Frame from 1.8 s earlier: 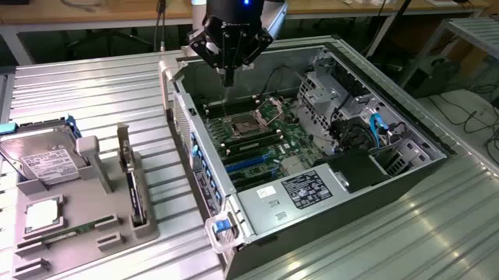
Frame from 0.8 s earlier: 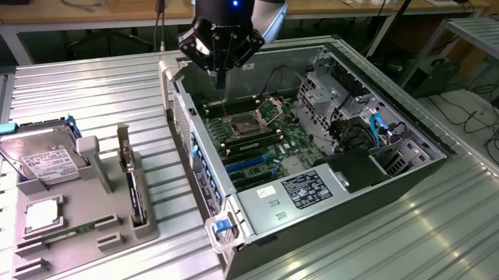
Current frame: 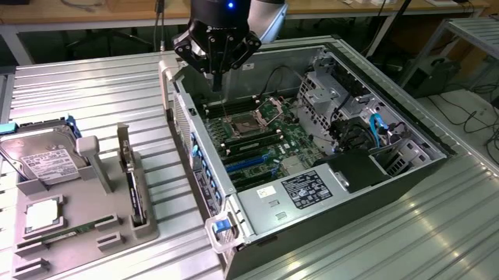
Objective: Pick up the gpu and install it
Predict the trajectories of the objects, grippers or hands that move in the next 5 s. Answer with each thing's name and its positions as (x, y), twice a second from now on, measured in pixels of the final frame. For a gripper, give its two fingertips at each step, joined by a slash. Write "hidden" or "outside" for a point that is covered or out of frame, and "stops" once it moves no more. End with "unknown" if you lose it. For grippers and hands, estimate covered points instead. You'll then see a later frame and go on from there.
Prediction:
gripper: (216, 88)/(216, 88) (214, 89)/(214, 89) (211, 90)/(211, 90) (209, 92)/(209, 92) (207, 94)/(206, 94) (204, 96)/(204, 96) (202, 98)/(202, 98) (197, 99)/(197, 100) (193, 101)/(192, 102) (188, 103)/(187, 103) (183, 105)/(182, 105)

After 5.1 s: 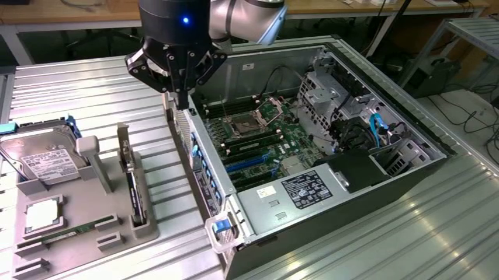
gripper: (182, 106)/(181, 106) (177, 107)/(177, 107) (172, 109)/(171, 109) (164, 111)/(164, 112) (156, 113)/(156, 114) (150, 115)/(149, 116) (142, 118)/(141, 118) (133, 120)/(132, 120) (124, 122)/(123, 123) (115, 125)/(114, 125) (108, 127)/(107, 127)

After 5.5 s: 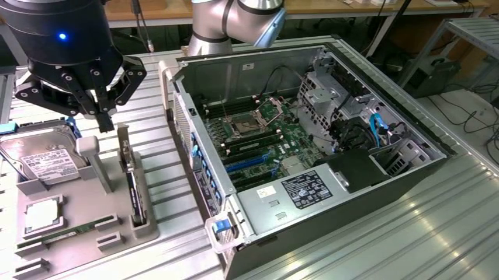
gripper: (107, 127)/(107, 127) (107, 127)/(107, 127) (108, 127)/(106, 128) (117, 124)/(97, 130) (126, 122)/(87, 132) (129, 128)/(90, 137) (130, 133)/(92, 141) (133, 136)/(96, 145) (135, 140)/(98, 149) (139, 143)/(98, 153) (140, 147)/(100, 157)

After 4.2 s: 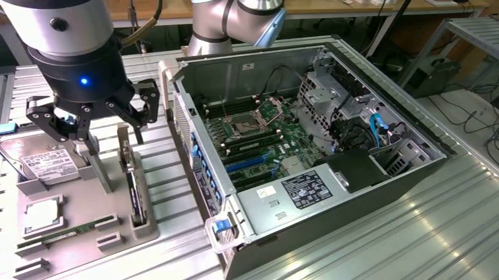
gripper: (138, 141)/(97, 151) (139, 145)/(99, 155) (140, 149)/(101, 159) (141, 153)/(102, 164) (142, 158)/(104, 169) (143, 161)/(105, 172) (144, 165)/(107, 176) (145, 168)/(109, 179) (145, 171)/(110, 182) (146, 174)/(112, 185) (147, 177)/(113, 187)

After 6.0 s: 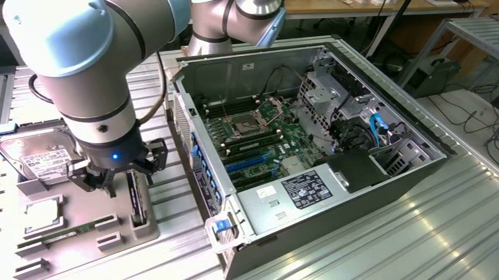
gripper: (149, 183)/(116, 193) (149, 185)/(117, 195) (147, 186)/(119, 194) (144, 188)/(123, 194) (145, 188)/(123, 194) (144, 189)/(124, 194) (142, 189)/(126, 194) stops

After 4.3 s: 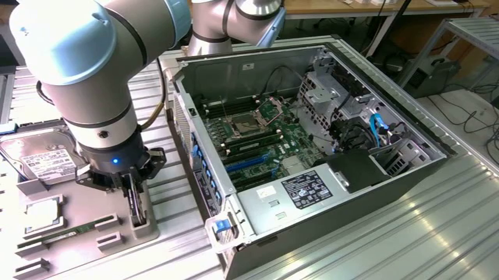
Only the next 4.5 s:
graphics card with metal bracket: (132, 184) (130, 180) (127, 176) (125, 172) (124, 168) (122, 163) (121, 159) (120, 155) (118, 150) (117, 147)
gripper: (139, 190)/(129, 193) (139, 189)/(129, 192) (138, 186)/(127, 189) (135, 179)/(124, 182) (134, 175)/(123, 178) (132, 170)/(121, 173) (131, 166)/(119, 169) (130, 164)/(118, 167) (128, 159)/(116, 163) (127, 154)/(114, 157)

